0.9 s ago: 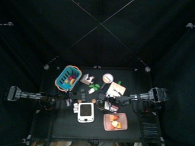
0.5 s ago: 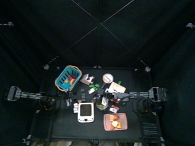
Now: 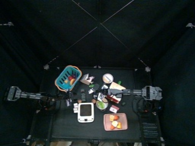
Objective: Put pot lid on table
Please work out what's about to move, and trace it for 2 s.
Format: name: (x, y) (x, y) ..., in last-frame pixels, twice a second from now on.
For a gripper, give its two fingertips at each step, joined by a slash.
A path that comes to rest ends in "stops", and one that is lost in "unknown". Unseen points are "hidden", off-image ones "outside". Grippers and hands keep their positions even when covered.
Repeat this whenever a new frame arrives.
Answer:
transparent pot lid: (98, 96) (99, 93) (99, 92) (99, 91) (98, 91)
right gripper: (97, 95)/(97, 97) (99, 92)/(98, 94) (99, 92)/(98, 93) (99, 91)/(98, 92) (98, 90)/(98, 91)

